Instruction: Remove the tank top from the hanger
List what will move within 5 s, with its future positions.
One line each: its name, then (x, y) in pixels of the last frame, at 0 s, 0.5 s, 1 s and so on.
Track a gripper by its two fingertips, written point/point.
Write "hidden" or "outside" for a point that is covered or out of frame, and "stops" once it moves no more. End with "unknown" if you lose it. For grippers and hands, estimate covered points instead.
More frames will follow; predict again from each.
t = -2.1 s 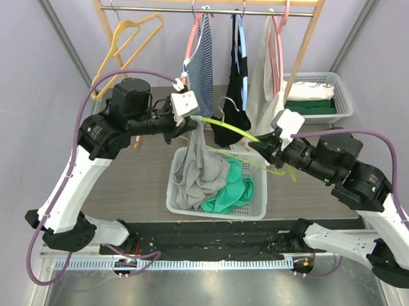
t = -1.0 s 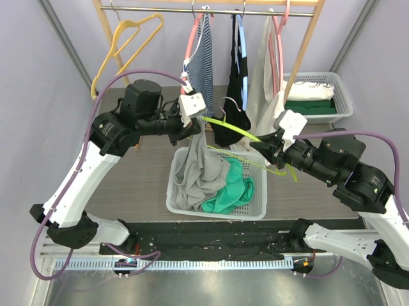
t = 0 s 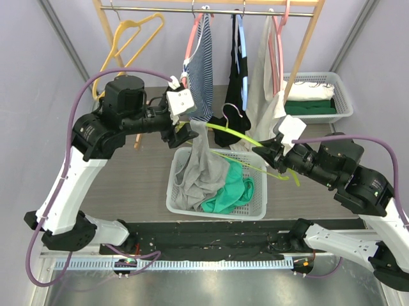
lime green hanger: (237, 143) (237, 143) (241, 144) (269, 140) (291, 132) (249, 142) (229, 163) (232, 161) (225, 147) (188, 112) (132, 67)
robot's left gripper: (191, 111)/(199, 134) (197, 122)/(197, 124) (193, 119)/(193, 119) (178, 88)/(178, 88) (208, 110)/(213, 141) (175, 99)/(184, 140) (188, 132)/(189, 165) (188, 145)/(188, 161) (186, 145)/(186, 148) (118, 136)/(120, 140) (90, 107)/(93, 108)
robot's right gripper: (254, 146)/(256, 144) (254, 147)/(256, 144) (256, 146)/(258, 144) (291, 152)/(294, 149) (317, 146)/(320, 143) (272, 146)/(274, 143) (250, 160)/(251, 157) (261, 156)/(262, 152) (260, 146)/(264, 137) (274, 121)/(302, 102) (275, 117)/(303, 100)

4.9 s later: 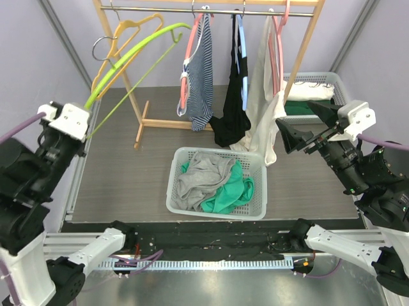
lime green hanger: (131, 69) (135, 55) (142, 44) (146, 36) (146, 32) (147, 30) (149, 32) (151, 37) (151, 39) (148, 42) (147, 42)
robot's left gripper: (89, 109)/(92, 111) (98, 91)/(101, 93) (115, 69)/(118, 71) (119, 61)/(122, 62) (121, 58)/(124, 59) (125, 54)/(128, 56) (125, 54)/(128, 55) (128, 59)/(131, 60) (119, 51)/(150, 65) (148, 44)/(178, 63) (171, 49)/(199, 63)
robot's right gripper: (275, 117)/(304, 100) (274, 118)/(302, 101) (274, 118)/(301, 102) (274, 125)/(299, 110) (273, 132)/(295, 118) (271, 133)/(291, 120) (270, 133)/(287, 122) (272, 133)/(289, 122) (263, 128)/(282, 117) (262, 128)/(280, 119) (265, 129)/(282, 121)

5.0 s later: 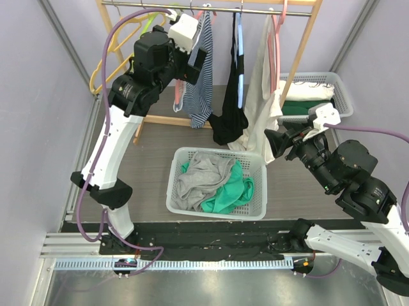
blue and white striped tank top: (198, 76) (198, 76) (202, 75) (197, 77) (194, 86) (182, 84) (187, 90) (201, 113) (212, 137) (207, 152) (204, 161)
pink hanger with wavy bar: (190, 54) (190, 54) (197, 49) (194, 48) (190, 45) (176, 47) (186, 43) (200, 66) (212, 94) (210, 114) (208, 128)
robot's left gripper: (172, 50)/(199, 64) (174, 53)/(199, 64) (182, 60)/(185, 62) (178, 51)/(181, 53) (175, 48)/(178, 50) (146, 51)/(151, 54) (131, 51)/(136, 56) (144, 79)/(147, 84) (171, 94)/(173, 99) (175, 109)/(177, 114) (174, 118)/(175, 123)
robot's right gripper: (265, 129)/(282, 121) (267, 131)/(284, 123) (270, 129)/(285, 122) (271, 129)/(284, 123) (274, 129)/(286, 124) (274, 129)/(285, 124) (278, 129)/(289, 125) (283, 130)/(294, 126) (286, 132)/(299, 126) (277, 133)/(293, 123) (265, 123)/(282, 112)

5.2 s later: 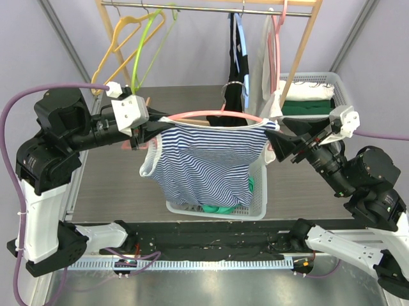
blue and white striped tank top: (204, 161) (206, 164) (207, 171) (206, 175) (205, 175) (196, 182) (198, 179) (195, 177) (195, 175) (195, 172) (195, 171)
pink hanger with wavy bar: (208, 128) (209, 133) (211, 145) (211, 152) (210, 150) (195, 157) (197, 153) (190, 149) (190, 146) (188, 139) (187, 137)
robot's left gripper: (174, 118)/(175, 123) (172, 121)/(174, 125) (174, 131)/(175, 136) (174, 138)/(174, 143) (178, 135)/(178, 140) (194, 118)/(194, 142) (192, 123)/(192, 139) (196, 132)/(196, 137) (196, 131)/(196, 133) (196, 123)/(196, 126) (195, 122)/(195, 124)
robot's right gripper: (264, 128)/(282, 117) (278, 145)/(296, 132) (264, 160)/(275, 136) (258, 157)/(259, 155) (255, 153)/(256, 150) (233, 155)/(234, 152) (238, 152)/(239, 149) (229, 149)/(229, 146) (227, 147)/(229, 137) (261, 135)/(279, 117) (243, 146)/(253, 135)

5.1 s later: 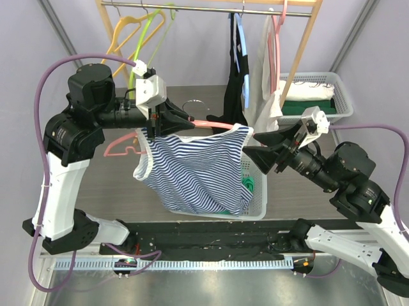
blue and white striped tank top: (195, 171) (195, 170) (195, 170) (194, 170) (194, 169) (198, 168) (202, 166) (204, 166) (199, 172) (198, 180) (199, 186)
pink hanger with wavy bar: (187, 136) (187, 136) (186, 136) (185, 136) (183, 136) (183, 133) (182, 131) (183, 129) (188, 127) (193, 137) (193, 148)
robot's left gripper: (195, 122)/(195, 124) (194, 121)/(195, 124) (194, 120)/(194, 123) (192, 121)/(192, 123) (189, 122)/(189, 124) (191, 122)/(192, 124) (192, 120)/(192, 123) (184, 114)/(184, 117) (185, 110)/(186, 113) (198, 119)/(198, 122) (201, 138)/(201, 140)
robot's right gripper: (242, 147)/(252, 135) (241, 149)/(250, 139) (246, 153)/(253, 143) (227, 149)/(236, 140) (229, 138)/(229, 138) (264, 137)/(264, 137) (264, 138)/(264, 138) (260, 143)/(260, 143) (247, 152)/(263, 148) (263, 154)/(274, 134) (221, 147)/(229, 123)

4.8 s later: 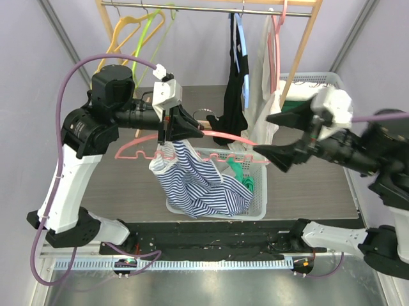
blue and white striped tank top: (199, 184) (198, 187) (199, 182) (203, 179) (204, 178) (204, 178) (212, 166) (209, 165) (214, 180) (223, 179) (219, 180)
pink hanger with wavy bar: (195, 145) (191, 152) (202, 142) (222, 139) (225, 139) (230, 137) (266, 150) (290, 157) (302, 127) (267, 132) (234, 159)
robot's left gripper: (204, 131)/(204, 133) (198, 140)/(198, 143) (195, 113)/(197, 148) (186, 126)/(191, 150) (199, 122)/(203, 133) (199, 116)/(199, 116) (193, 98)/(193, 98) (205, 92)/(206, 92) (224, 139)/(225, 144) (216, 156)/(211, 186) (179, 119)/(184, 159)
robot's right gripper: (251, 144)/(264, 117) (220, 150)/(225, 131) (226, 140)/(226, 137) (246, 136)/(248, 133) (243, 137)/(244, 135) (249, 138)/(251, 136) (286, 158)/(288, 156) (322, 175)/(324, 173) (330, 147)/(333, 145) (292, 141)/(294, 139) (253, 158)/(254, 156)

